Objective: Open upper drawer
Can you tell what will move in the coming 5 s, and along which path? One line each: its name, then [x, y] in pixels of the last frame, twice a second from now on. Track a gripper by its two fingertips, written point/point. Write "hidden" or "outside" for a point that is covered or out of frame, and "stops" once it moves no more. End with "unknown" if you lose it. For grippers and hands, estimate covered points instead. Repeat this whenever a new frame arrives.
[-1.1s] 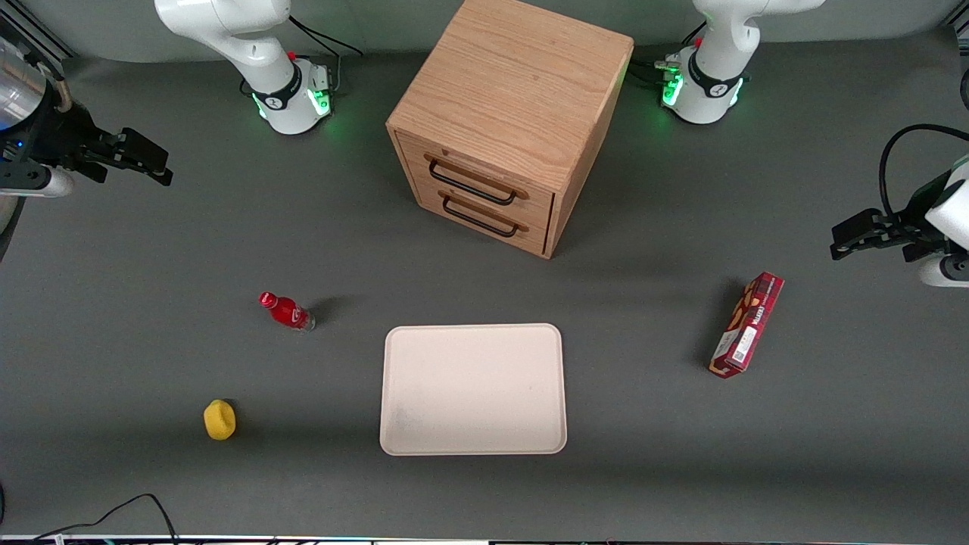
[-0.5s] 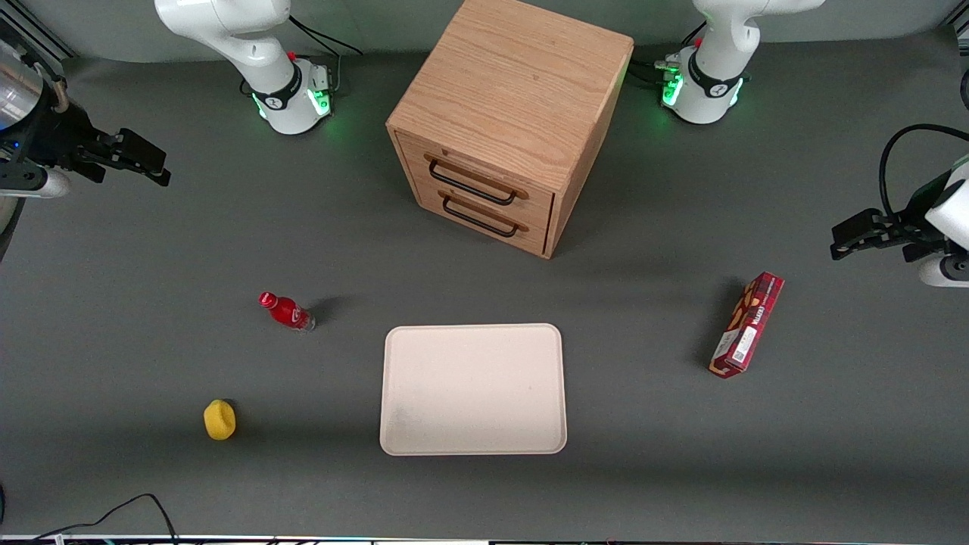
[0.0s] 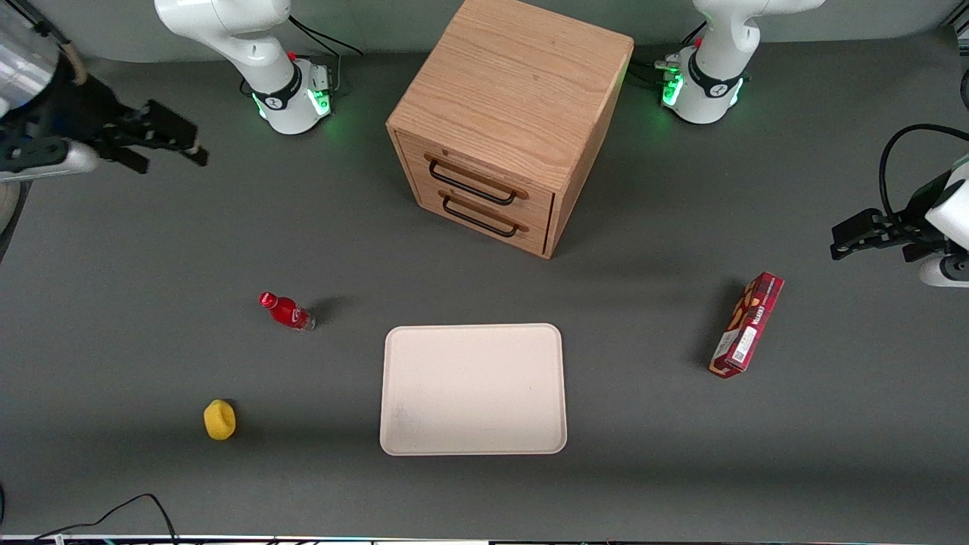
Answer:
wooden upper drawer with black handle: [503, 121] [503, 121] [503, 121] [503, 121] [503, 121] [503, 121] [502, 122] [495, 136] [478, 167] [469, 185] [460, 202]
gripper: [149, 168]/[204, 161] [305, 173]/[354, 141] [430, 216]/[464, 177] [457, 232]/[484, 192] [459, 231]/[485, 191] [459, 231]/[484, 190] [459, 230]/[483, 191] [449, 254]/[475, 214] [429, 287]/[454, 247] [420, 303]/[443, 261] [405, 328]/[427, 285]

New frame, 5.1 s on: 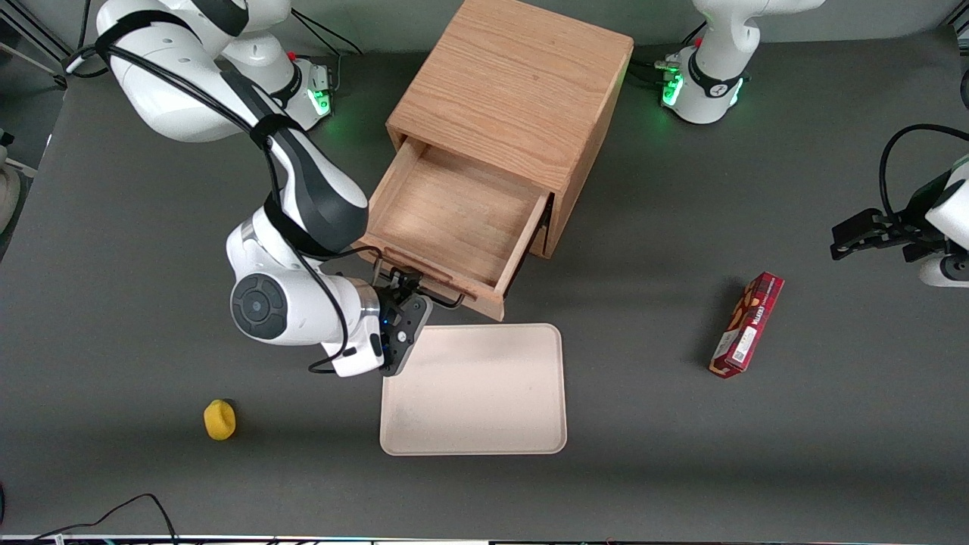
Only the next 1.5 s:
wooden upper drawer with black handle: [457, 207] [450, 222] [447, 230] [447, 230]
gripper: [401, 335]/[422, 291] [380, 357]/[397, 308] [369, 342]/[393, 288] [205, 231]/[259, 191]

